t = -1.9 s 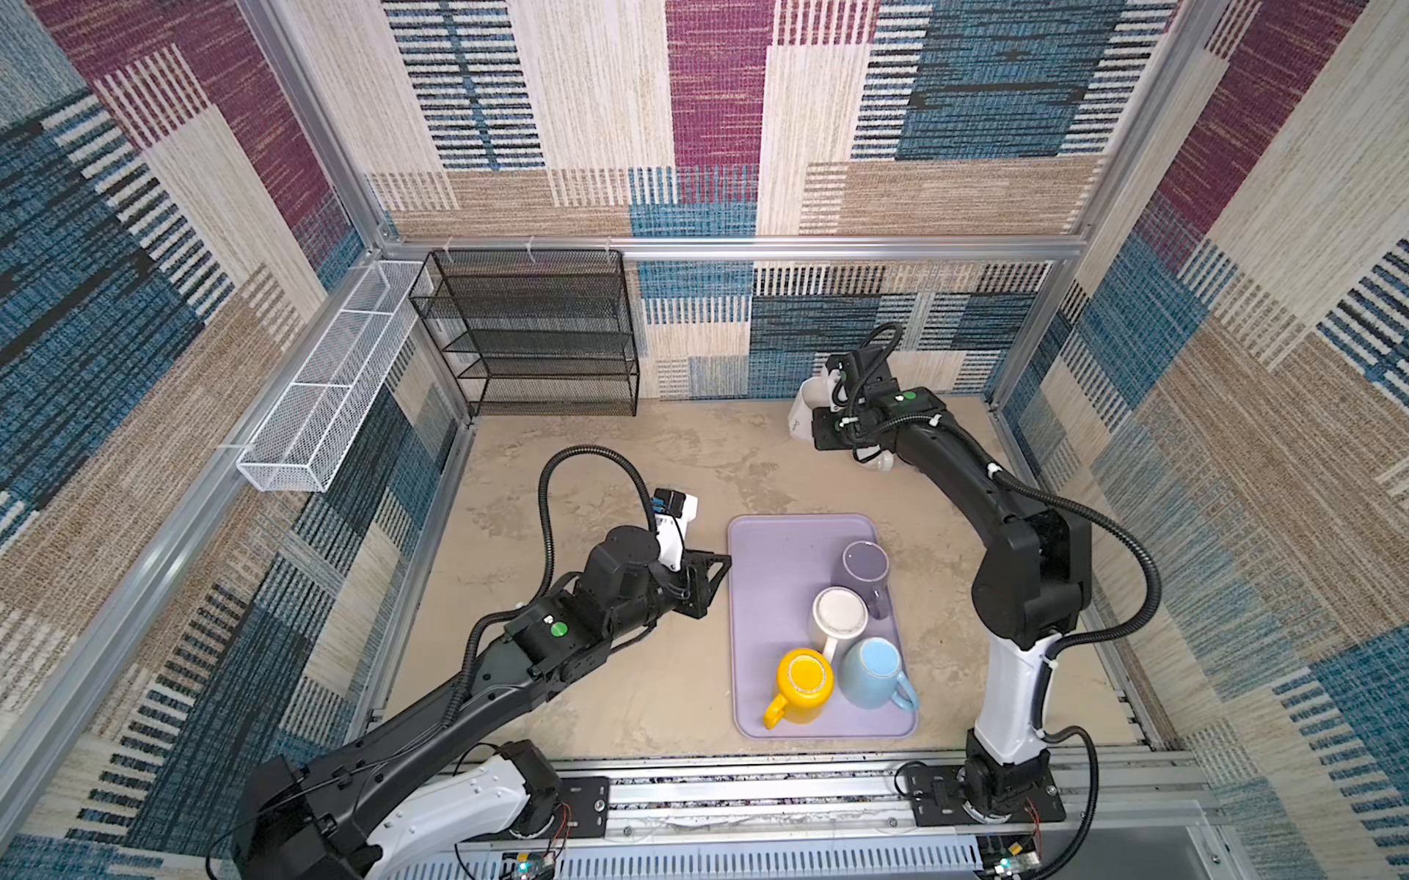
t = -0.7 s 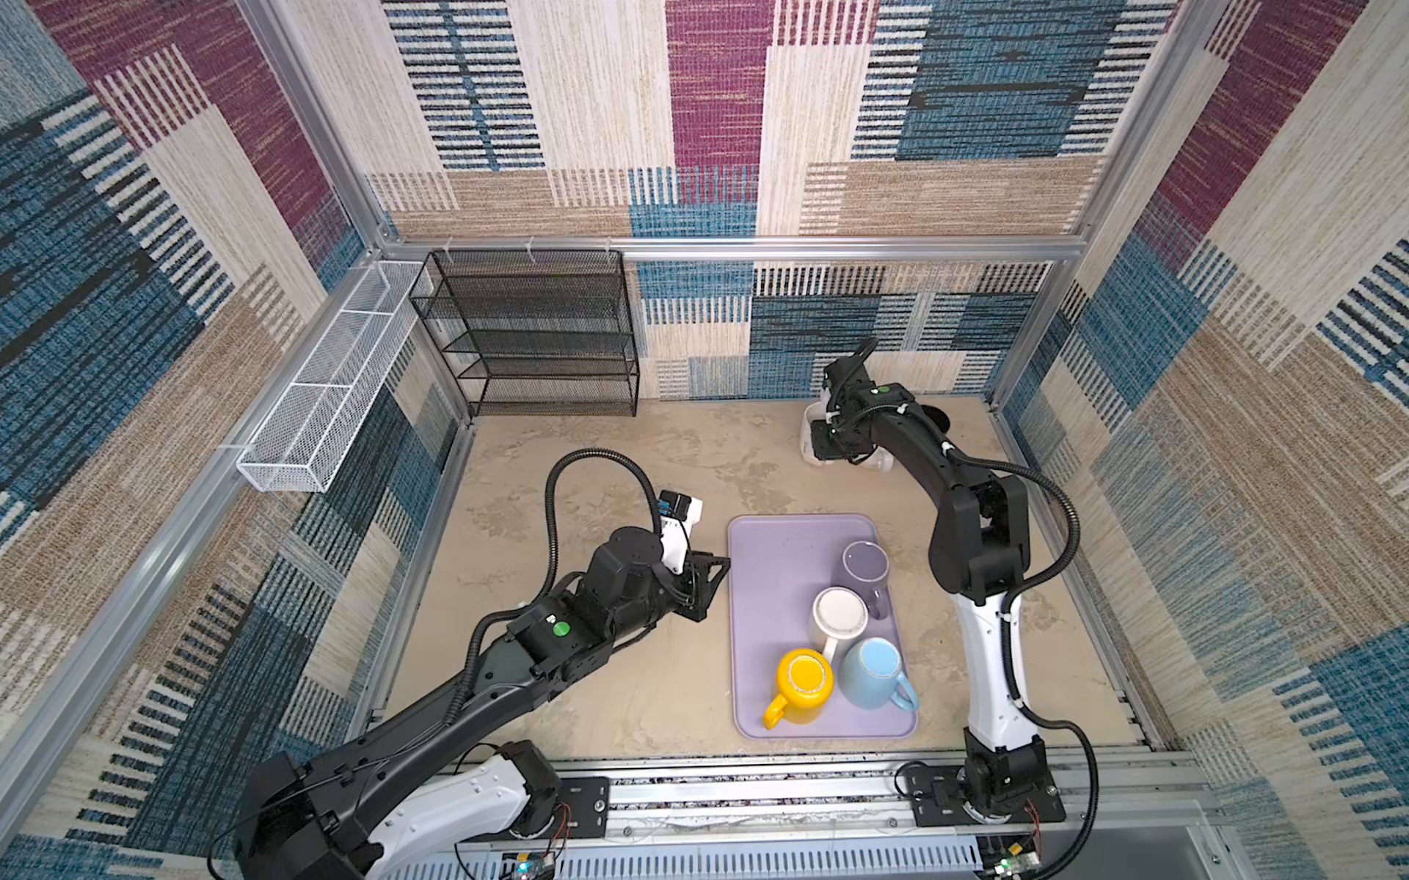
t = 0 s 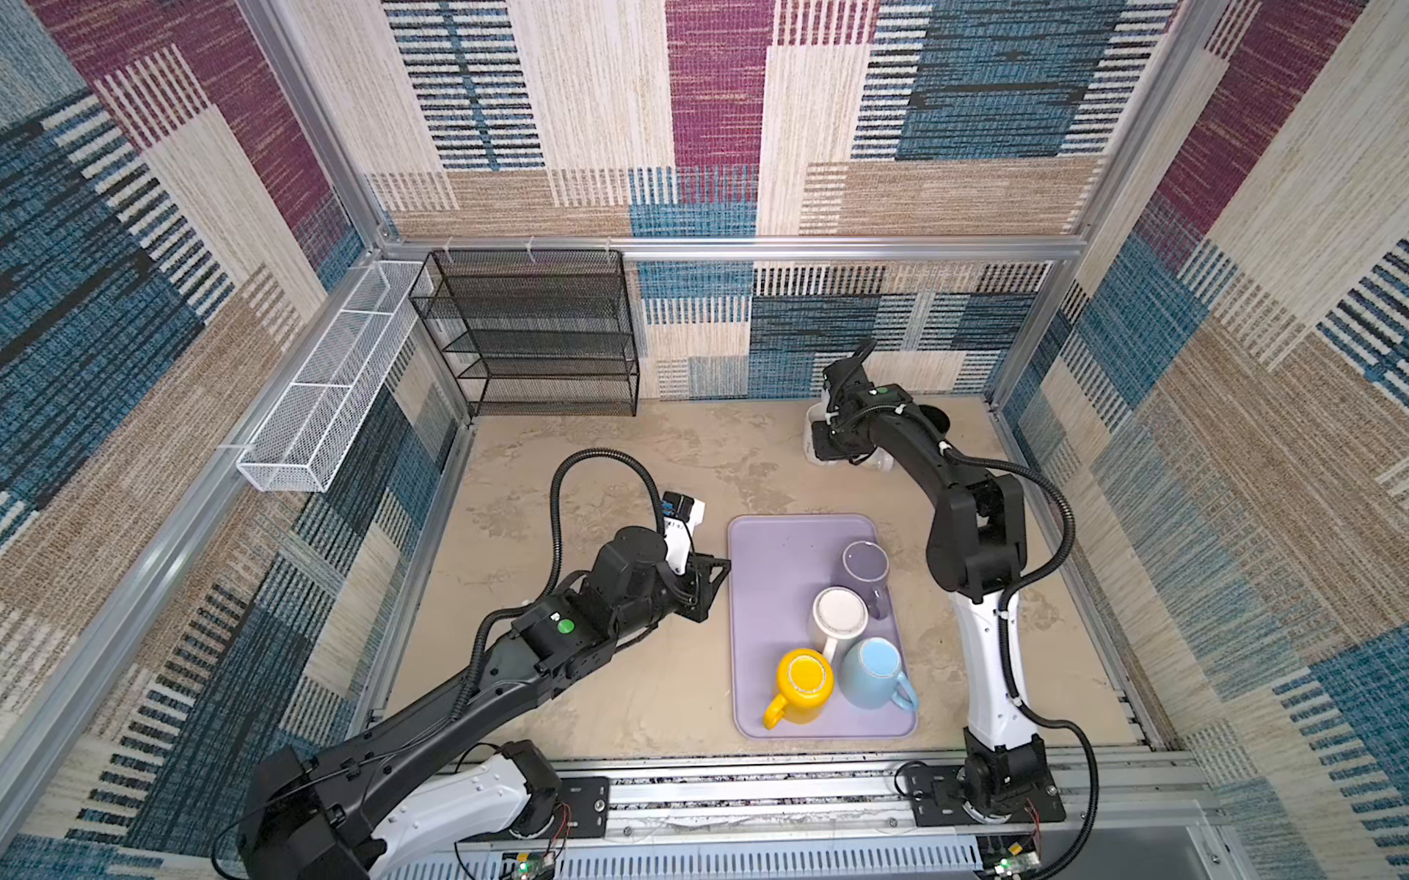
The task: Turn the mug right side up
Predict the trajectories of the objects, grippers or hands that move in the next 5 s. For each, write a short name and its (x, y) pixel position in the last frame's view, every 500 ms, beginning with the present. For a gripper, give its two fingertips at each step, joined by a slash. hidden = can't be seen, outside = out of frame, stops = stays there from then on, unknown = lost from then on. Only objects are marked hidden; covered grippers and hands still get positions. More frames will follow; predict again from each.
robot's left gripper: (715, 561)/(730, 565) (715, 562)/(730, 567) (716, 561)/(732, 566) (716, 560)/(732, 565) (716, 561)/(732, 566) (717, 561)/(733, 567) (719, 564)/(735, 570) (727, 574)/(743, 580) (743, 622)/(758, 633) (735, 671)/(748, 684) (763, 694)/(776, 710)
robot's right gripper: (828, 450)/(836, 449) (829, 450)/(837, 449) (830, 452)/(838, 451) (831, 453)/(839, 453) (829, 457)/(842, 456) (826, 452)/(852, 450) (834, 448)/(868, 445) (833, 472)/(865, 469) (834, 491)/(863, 488) stops

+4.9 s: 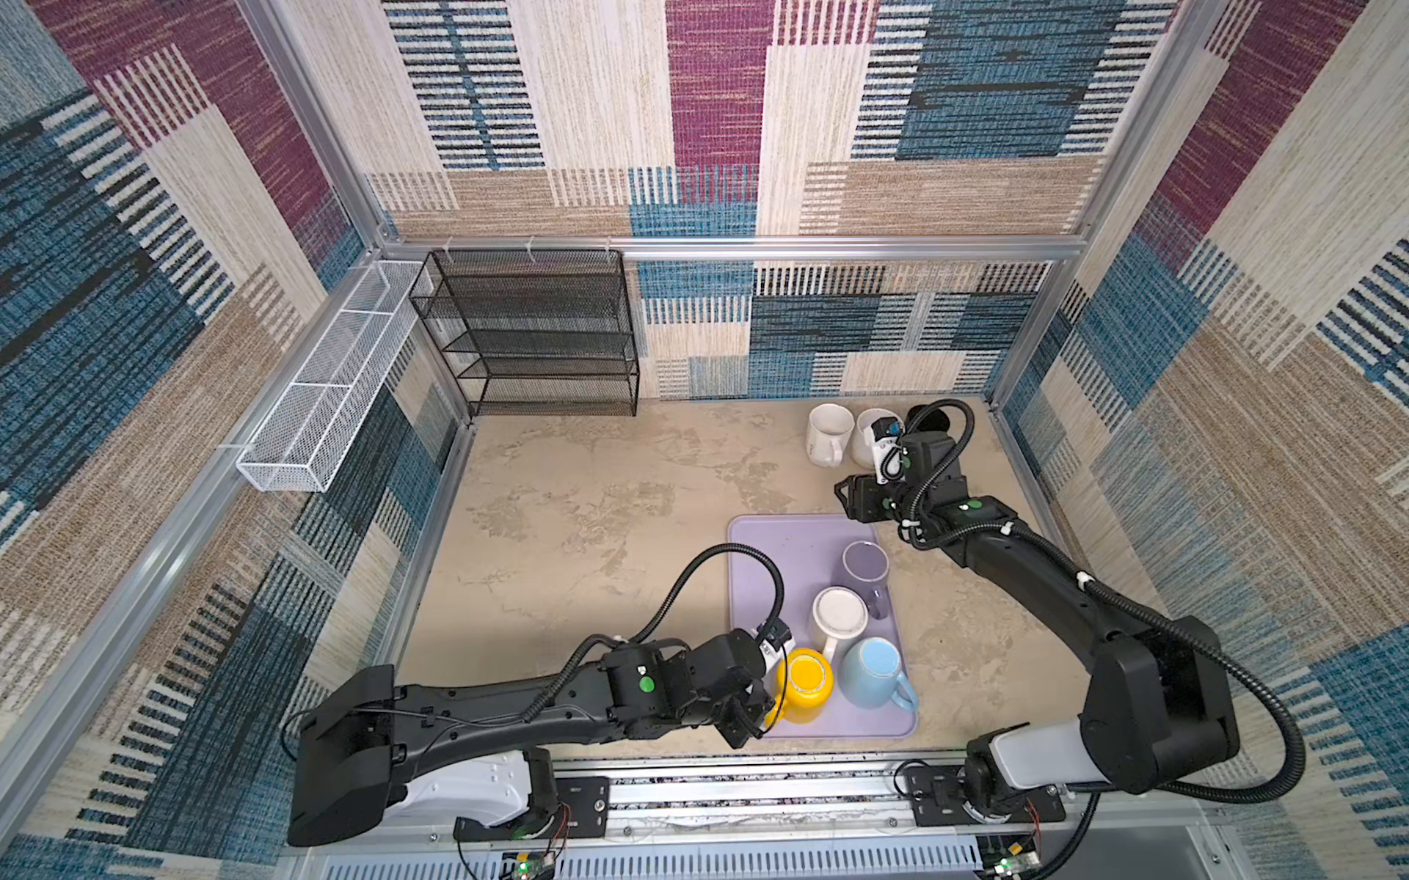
yellow mug: (801, 684) (801, 684) (801, 684) (801, 682) (797, 659) (793, 612) (787, 592) (786, 588) stops
robot's left gripper: (759, 691)/(772, 706) (770, 698)/(783, 714) (774, 695)/(787, 709) (771, 694)/(779, 703) (762, 674)/(770, 681) (762, 629)/(770, 635) (758, 609)/(767, 615) stops

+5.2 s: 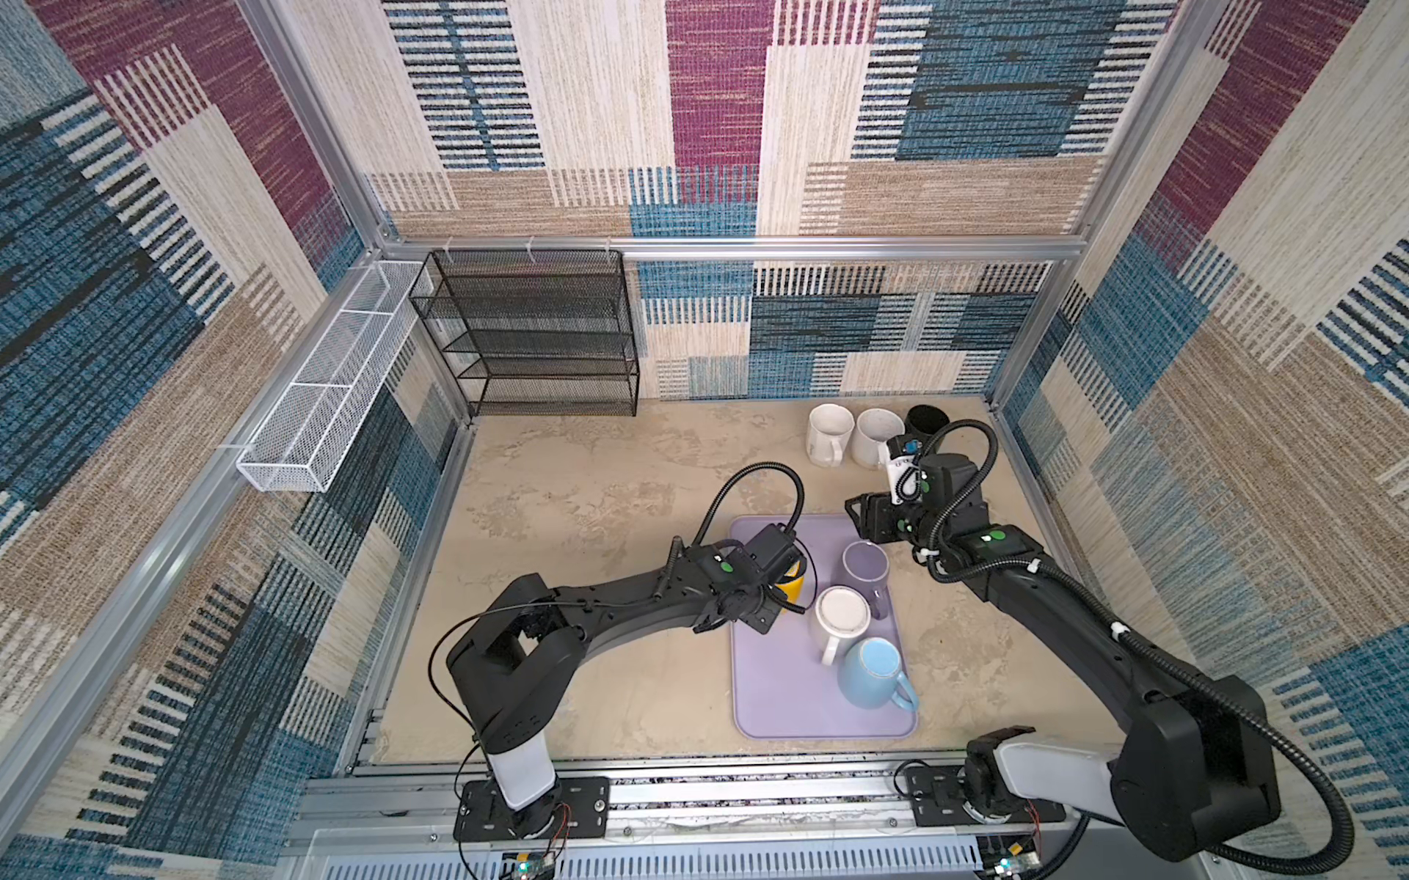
yellow mug: (779, 579) (766, 557) (756, 539) (739, 526) (739, 518) (745, 510) (753, 505) (759, 500) stops
robot's left gripper: (754, 596)/(761, 600) (746, 577)/(753, 581) (737, 559)/(744, 561) (718, 549)/(725, 550) (722, 549)/(728, 550) (729, 543)/(734, 545) (741, 536)/(745, 537) (746, 533)/(750, 535) (750, 530)/(753, 532) stops
robot's right gripper: (846, 505)/(878, 502) (848, 514)/(879, 511) (835, 521)/(863, 517) (817, 541)/(838, 537) (789, 548)/(807, 540) (776, 554)/(790, 544) (770, 551)/(781, 540) (764, 545)/(772, 535) (763, 537)/(767, 529) stops

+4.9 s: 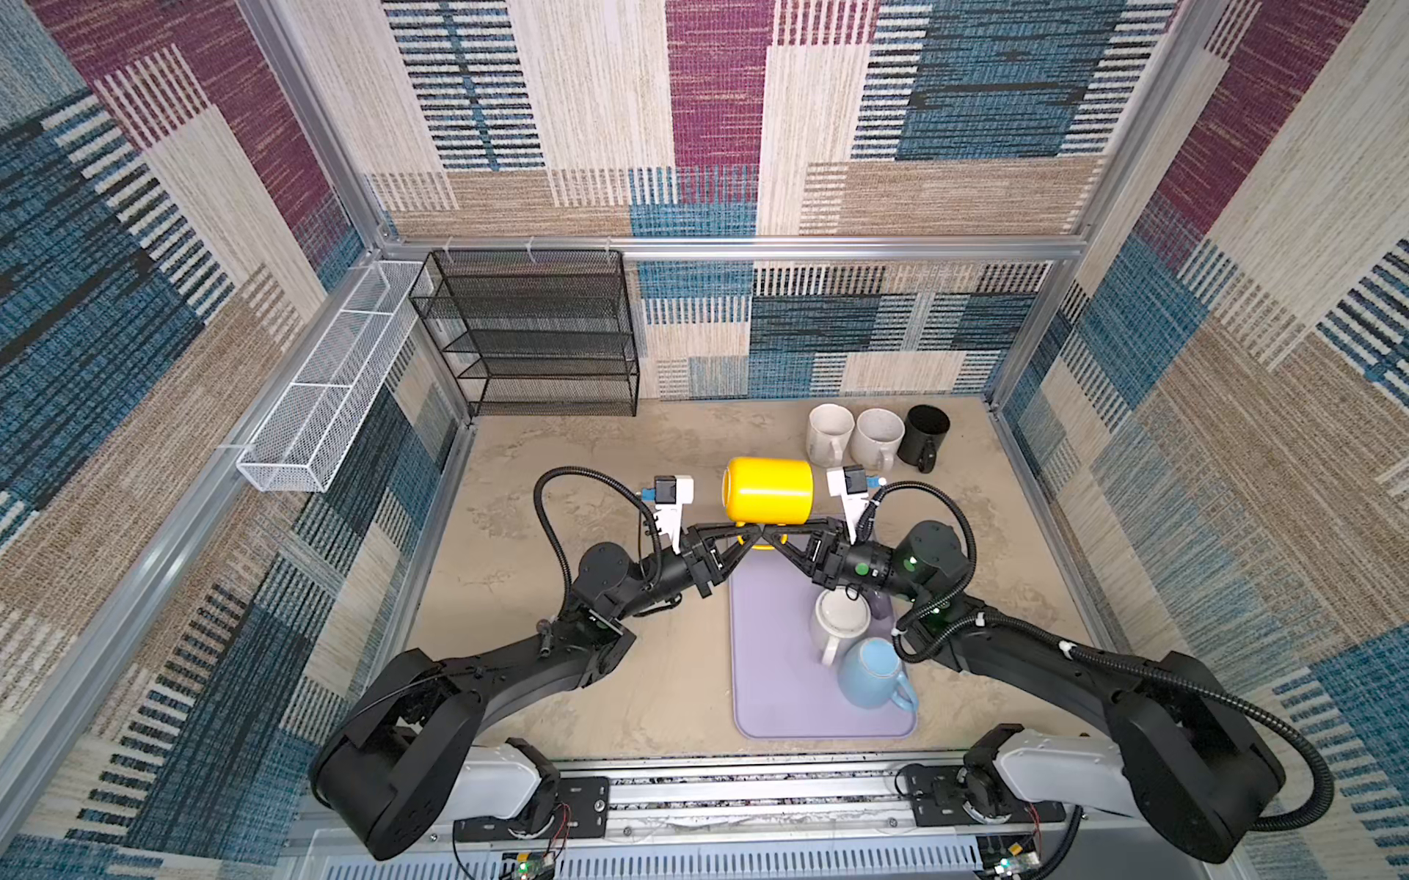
yellow mug: (768, 495) (768, 495) (771, 498) (772, 499) (773, 499) (772, 497) (771, 496) (773, 489) (773, 469) (771, 433) (764, 420)
robot's left gripper: (758, 529)/(760, 532) (759, 528)/(761, 531) (756, 529)/(759, 533) (755, 531)/(757, 532) (759, 531)/(761, 533) (761, 530)/(763, 532) (758, 530)/(762, 535) (749, 533)/(757, 541) (734, 537)/(745, 544) stops
robot's right gripper: (764, 532)/(764, 530) (765, 533)/(766, 530) (767, 538)/(768, 535) (768, 537)/(769, 534) (767, 536)/(769, 531) (767, 532)/(768, 530) (769, 532)/(769, 529) (771, 526)/(773, 523) (770, 504)/(773, 502) (768, 467)/(775, 467) (764, 448)/(771, 448)

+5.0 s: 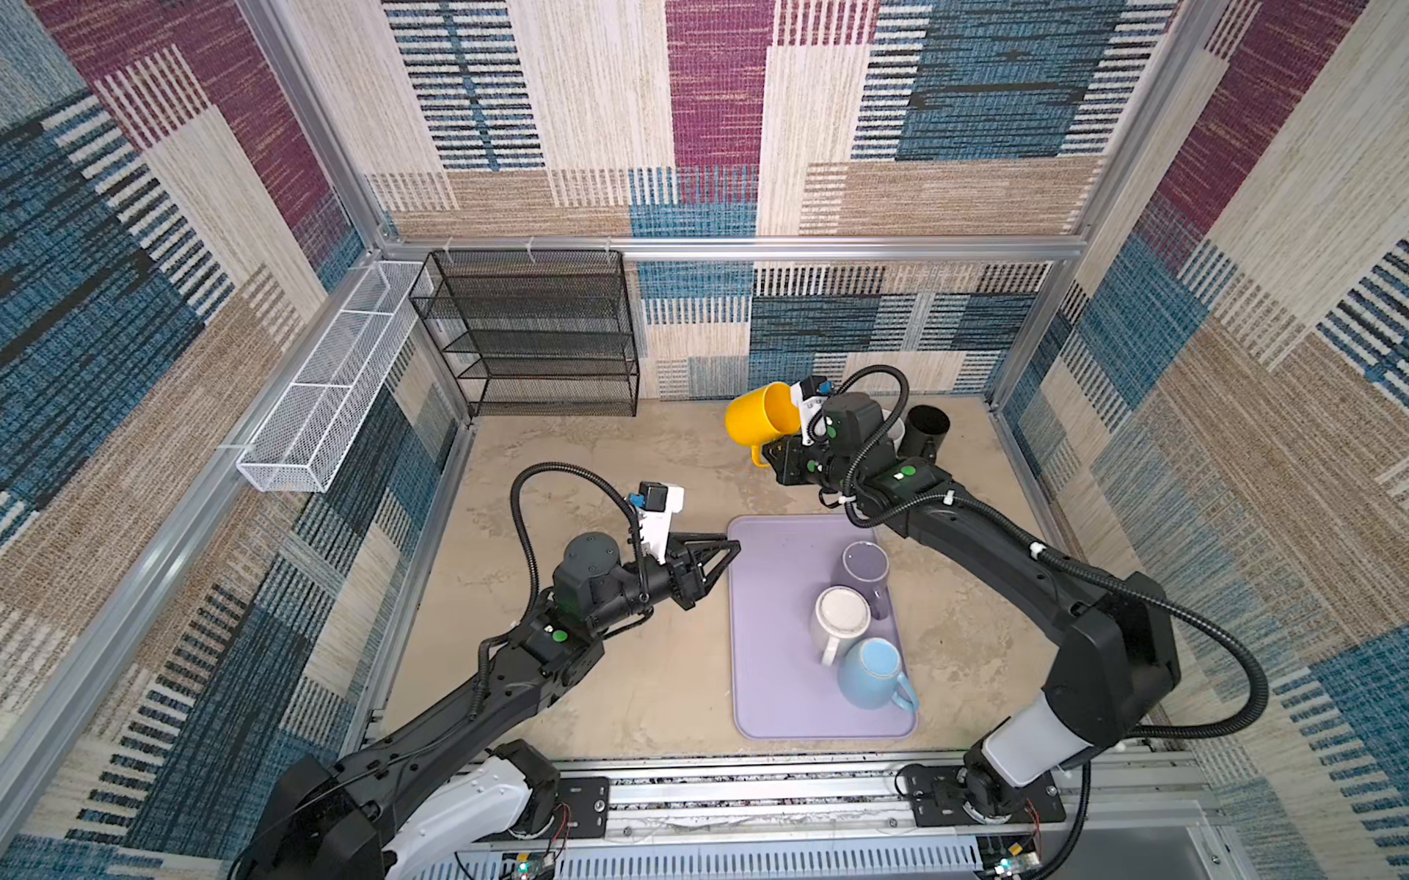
robot's right gripper: (764, 448)/(771, 448) (763, 452)/(771, 452) (767, 451)/(775, 451) (771, 452)/(779, 451) (781, 456)/(789, 455) (783, 461)/(792, 460) (780, 461)/(788, 460) (768, 459)/(793, 458) (773, 448)/(804, 447) (779, 446)/(809, 444) (809, 469)/(839, 467)

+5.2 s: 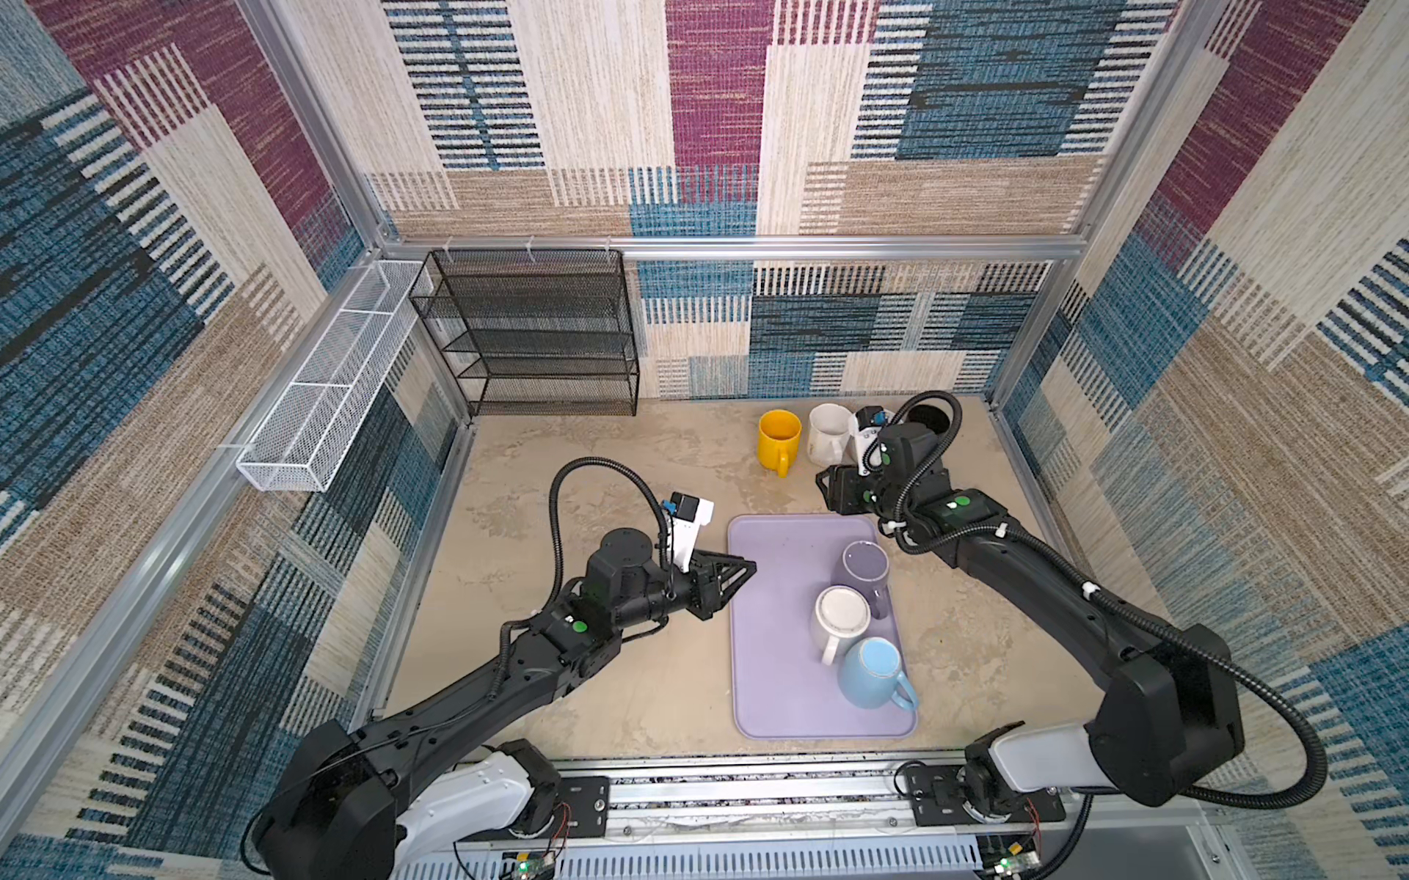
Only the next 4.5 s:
robot's left gripper: (745, 563)/(755, 568) (768, 605)/(780, 611) (806, 641)/(818, 649) (825, 638)/(838, 645) (829, 639)/(843, 647) (827, 642)/(842, 652) (822, 638)/(833, 645) (816, 636)/(825, 642) (789, 628)/(798, 633) (764, 623)/(773, 628)
robot's right gripper: (818, 478)/(849, 476) (836, 506)/(866, 507) (839, 513)/(868, 515) (840, 521)/(868, 522) stops

